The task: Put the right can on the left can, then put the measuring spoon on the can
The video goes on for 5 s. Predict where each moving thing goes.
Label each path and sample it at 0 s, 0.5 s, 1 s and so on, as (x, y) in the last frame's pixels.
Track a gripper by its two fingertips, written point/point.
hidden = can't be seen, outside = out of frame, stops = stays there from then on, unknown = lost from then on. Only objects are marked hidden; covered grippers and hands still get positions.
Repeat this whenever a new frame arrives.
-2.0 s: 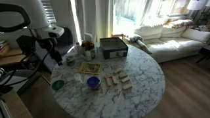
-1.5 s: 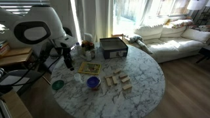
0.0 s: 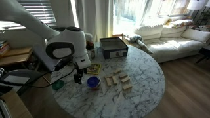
gripper: (80, 84)/(85, 74) (83, 85)/(88, 75) (85, 86)/(90, 76) (86, 87)/(91, 77) (87, 86)/(93, 76) (88, 86)/(94, 76) (88, 87)/(94, 77) (90, 86)/(95, 76) (90, 86)/(95, 76) stops

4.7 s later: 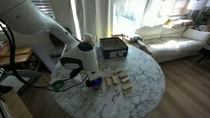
can with blue lid: (96, 83) (96, 83) (96, 79) (89, 67) (80, 58) (69, 55) (65, 54) (63, 53) (64, 54) (67, 55) (68, 55)
gripper: (91, 86)/(96, 76) (92, 86)/(97, 76) (92, 83)/(96, 74) (90, 71)/(92, 63) (77, 61)/(75, 53) (69, 58)/(65, 52) (66, 57)/(61, 51) (64, 56)/(57, 52) (67, 56)/(59, 53) (69, 56)/(61, 53) (70, 56)/(62, 53)

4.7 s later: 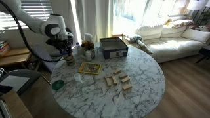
gripper: (69, 56)/(62, 54) (70, 56)/(63, 54) (71, 57)/(63, 54) (71, 57)/(63, 54) (71, 57)/(63, 54) (71, 57)/(63, 54) (70, 58)/(62, 55) (71, 59)/(63, 56) (74, 60)/(67, 56) (76, 62)/(70, 58) (84, 71)/(81, 64)

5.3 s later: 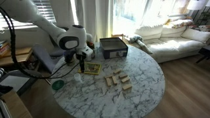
translucent white measuring spoon: (78, 77) (78, 77) (78, 77) (78, 77) (78, 77) (76, 71) (71, 58) (66, 49) (66, 50) (68, 51) (69, 51)
gripper: (83, 72)/(82, 65) (83, 72)/(83, 65) (80, 73)/(82, 66) (78, 74)/(80, 67) (78, 75)/(79, 72) (77, 70)/(77, 70) (69, 56)/(69, 56) (64, 48)/(64, 47) (64, 49)/(64, 49) (66, 49)/(66, 49) (68, 50)/(66, 49)

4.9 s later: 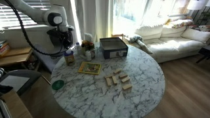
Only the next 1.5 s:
gripper: (67, 50)/(66, 49) (69, 49)/(64, 47) (70, 48)/(63, 45) (70, 44)/(63, 42)

